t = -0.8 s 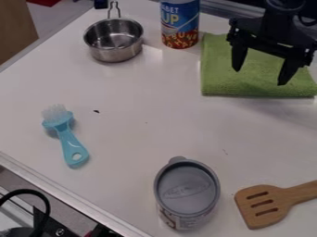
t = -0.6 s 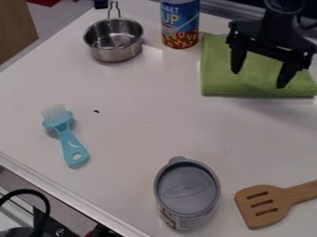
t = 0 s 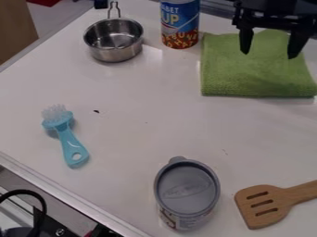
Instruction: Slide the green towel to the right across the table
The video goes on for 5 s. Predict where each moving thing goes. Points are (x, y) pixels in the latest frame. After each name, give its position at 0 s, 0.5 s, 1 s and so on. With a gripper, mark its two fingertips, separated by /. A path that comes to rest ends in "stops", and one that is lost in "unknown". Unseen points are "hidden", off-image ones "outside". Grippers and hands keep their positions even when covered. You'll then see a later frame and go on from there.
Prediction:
green towel: (256, 65) (255, 65) (254, 67) (253, 69) (251, 76) (258, 96) (274, 107) (292, 99) (299, 96) (300, 98) (299, 100)
black robot gripper: (245, 53)/(291, 58) (249, 46)/(270, 46) (248, 58)/(264, 58) (248, 69)/(258, 70) (246, 82)/(254, 83) (251, 101)/(259, 104) (267, 111)/(275, 114) (289, 105)/(296, 108) (297, 103)/(304, 106) (301, 90)/(312, 97) (301, 68)/(315, 79)

